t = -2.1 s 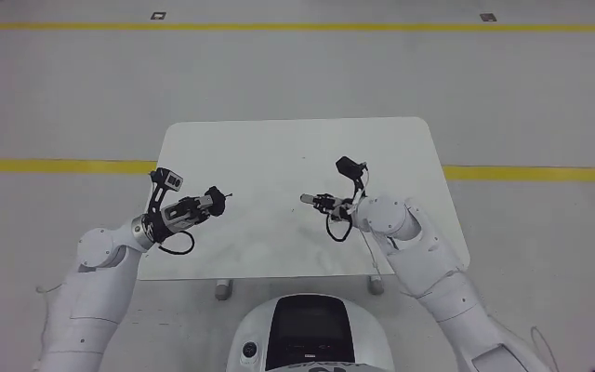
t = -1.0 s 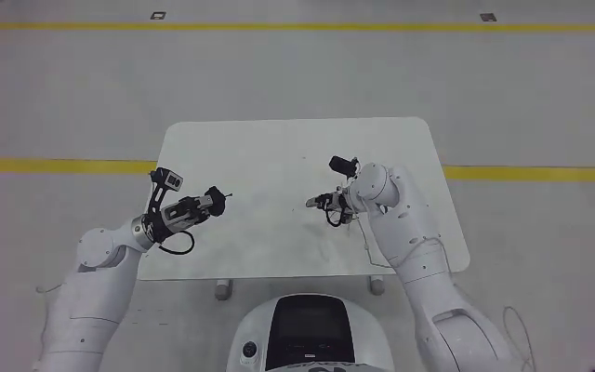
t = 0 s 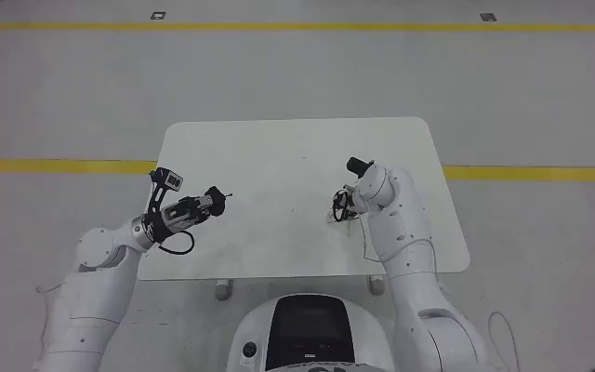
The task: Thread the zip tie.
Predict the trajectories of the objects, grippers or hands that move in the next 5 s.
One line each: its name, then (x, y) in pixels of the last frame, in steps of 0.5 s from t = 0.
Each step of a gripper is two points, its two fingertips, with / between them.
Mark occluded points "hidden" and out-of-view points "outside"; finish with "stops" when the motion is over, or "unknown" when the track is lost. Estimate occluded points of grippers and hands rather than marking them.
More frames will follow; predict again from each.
robot's right gripper: (330, 206)/(345, 212) (329, 206)/(339, 211) (336, 202)/(346, 208) (334, 207)/(341, 211) (332, 205)/(340, 210) (328, 205)/(335, 209) (334, 206)/(334, 206) (334, 207)/(335, 207) (331, 207)/(335, 209) stops

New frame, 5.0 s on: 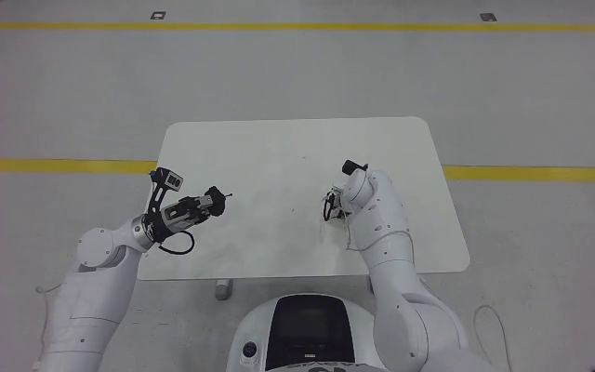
black zip tie: (337, 212) (337, 211) (336, 210) (335, 208) (335, 206) (335, 201) (319, 190) (314, 173) (293, 170) (282, 169) (277, 170)
black zip tie: (221, 198) (221, 198) (221, 198) (221, 198) (221, 198) (221, 198) (222, 198) (229, 196) (242, 191) (254, 196) (256, 196)
robot's left gripper: (224, 196)/(224, 195) (224, 196)/(224, 195) (224, 196)/(224, 195) (224, 196)/(224, 195) (224, 196)/(224, 195) (224, 196)/(224, 195) (224, 196)/(224, 195) (231, 190)/(230, 190) (241, 187)/(241, 187) (258, 195)/(258, 195) (258, 194)/(258, 194)
robot's right gripper: (331, 207)/(339, 210) (330, 208)/(337, 212) (333, 209)/(333, 210) (335, 208)/(335, 208) (334, 206)/(335, 206) (333, 198)/(334, 199) (318, 193)/(318, 194) (311, 174)/(312, 174) (295, 172)/(295, 172) (278, 173)/(279, 173) (273, 174)/(274, 174)

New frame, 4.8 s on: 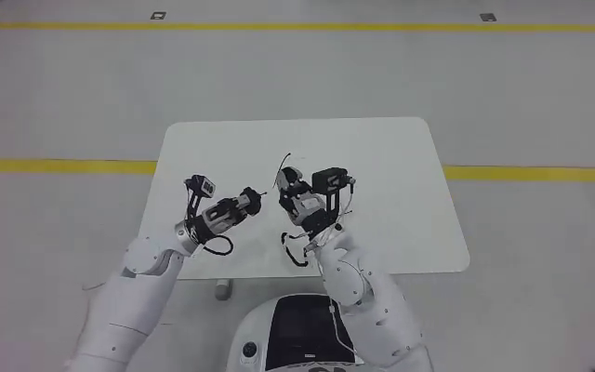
black zip tie: (280, 168) (273, 173) (271, 173) (269, 174) (269, 175) (269, 177) (268, 179) (268, 180) (267, 182) (263, 178) (260, 174)
black zip tie: (257, 196) (256, 195) (256, 195) (256, 195) (256, 195) (256, 195) (256, 195) (256, 195) (256, 195) (251, 191) (247, 188)
robot's left gripper: (259, 195)/(258, 194) (258, 193)/(258, 193) (258, 193)/(258, 193) (258, 193)/(258, 193) (258, 193)/(258, 193) (258, 193)/(258, 193) (258, 193)/(258, 193) (258, 193)/(258, 193) (258, 193)/(258, 193) (258, 193)/(258, 193) (246, 185)/(246, 184)
robot's right gripper: (277, 172)/(278, 172) (271, 177)/(272, 176) (266, 177)/(266, 177) (267, 177)/(267, 176) (268, 178)/(268, 178) (269, 180)/(269, 180) (267, 182)/(267, 182) (266, 184)/(267, 184) (266, 186)/(267, 185) (256, 200)/(296, 176) (263, 200)/(314, 163)

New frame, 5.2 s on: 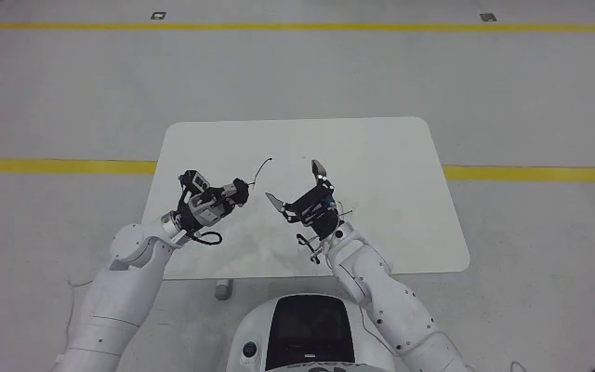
black zip tie: (258, 172) (253, 160) (250, 156) (251, 157) (251, 157) (250, 157) (246, 158) (245, 159) (247, 162) (249, 165) (251, 168)
black zip tie: (245, 186) (241, 177) stops
robot's left gripper: (247, 184)/(246, 184) (246, 178)/(245, 177) stops
robot's right gripper: (264, 198)/(315, 161) (257, 196)/(306, 157) (252, 201)/(301, 159) (251, 192)/(281, 165) (245, 191)/(271, 167) (246, 184)/(263, 168) (248, 180)/(258, 171) (253, 176)/(254, 176) (257, 177)/(257, 176) (261, 176)/(262, 175) (266, 175)/(266, 174)

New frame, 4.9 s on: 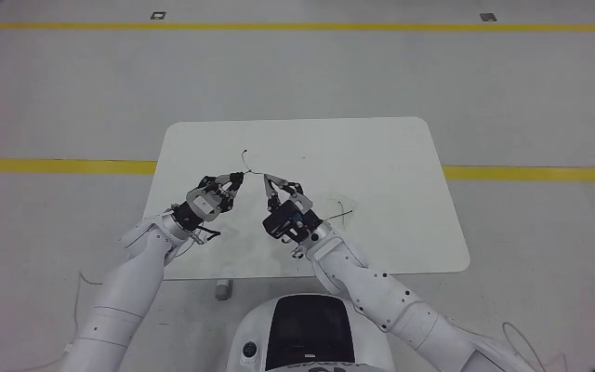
black zip tie: (250, 167) (252, 169) (255, 170) (258, 171) (261, 171) (266, 170) (267, 172) (269, 173) (269, 174) (266, 173) (264, 173)
robot's right gripper: (264, 175)/(265, 174) (269, 173)/(269, 173) (274, 171)/(274, 171) (278, 170)/(278, 170) (280, 170)/(281, 169) (286, 169)/(287, 168) (290, 169)/(290, 168) (300, 168)/(300, 167) (294, 177)/(327, 157) (298, 188)/(349, 159) (298, 188)/(349, 159)

